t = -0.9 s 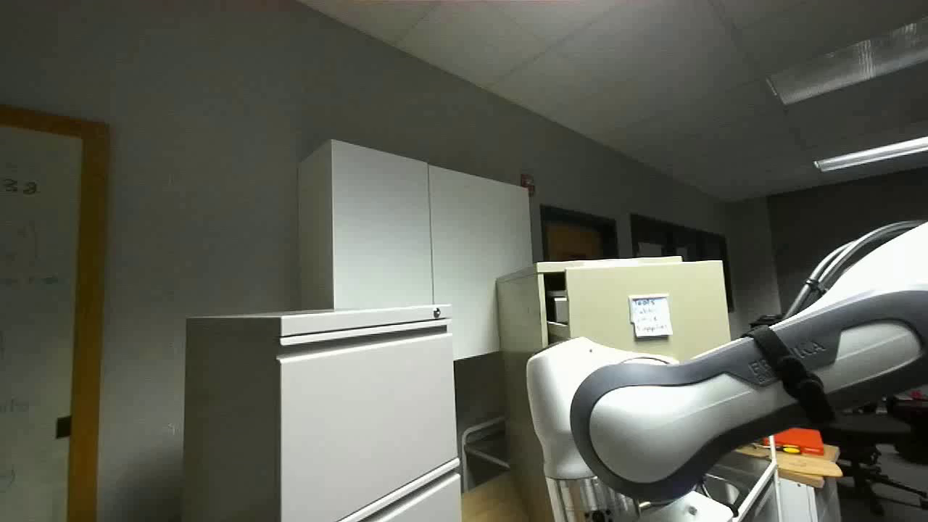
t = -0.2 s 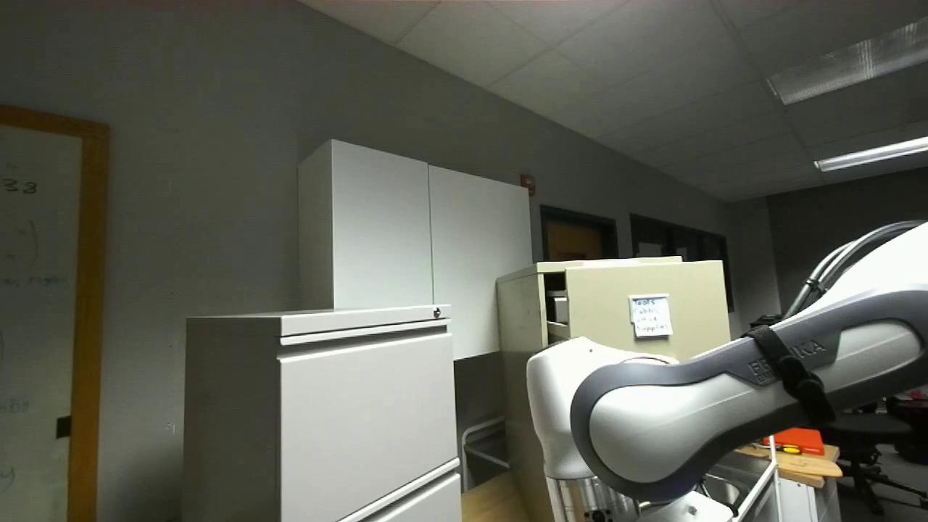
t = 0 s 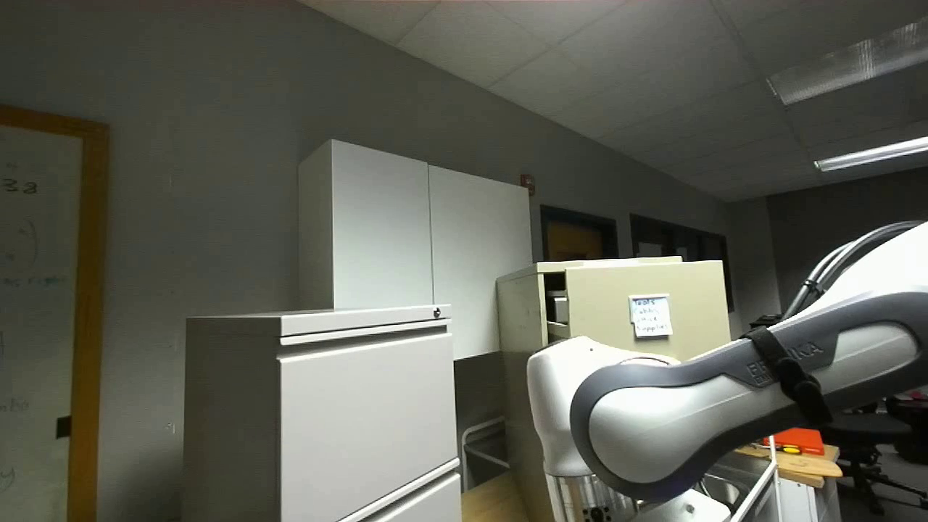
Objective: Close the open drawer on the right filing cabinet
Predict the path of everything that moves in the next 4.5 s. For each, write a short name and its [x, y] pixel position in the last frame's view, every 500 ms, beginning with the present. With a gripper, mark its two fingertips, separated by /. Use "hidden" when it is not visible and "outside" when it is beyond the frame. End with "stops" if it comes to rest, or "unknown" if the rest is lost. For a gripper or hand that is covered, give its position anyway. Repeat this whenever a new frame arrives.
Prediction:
beige filing cabinet drawer with paper label: [637, 336] [637, 336] [637, 336] [637, 336] [637, 336] [637, 336] [637, 336] [634, 335] [623, 331] [616, 329]
gripper: outside outside [600, 506]/[582, 517] [601, 422]/[601, 422] [614, 382]/[614, 382] [604, 366]/[603, 366] [594, 361]/[593, 361] [590, 360]/[590, 360] [579, 360]/[579, 360] [573, 359]/[572, 359]

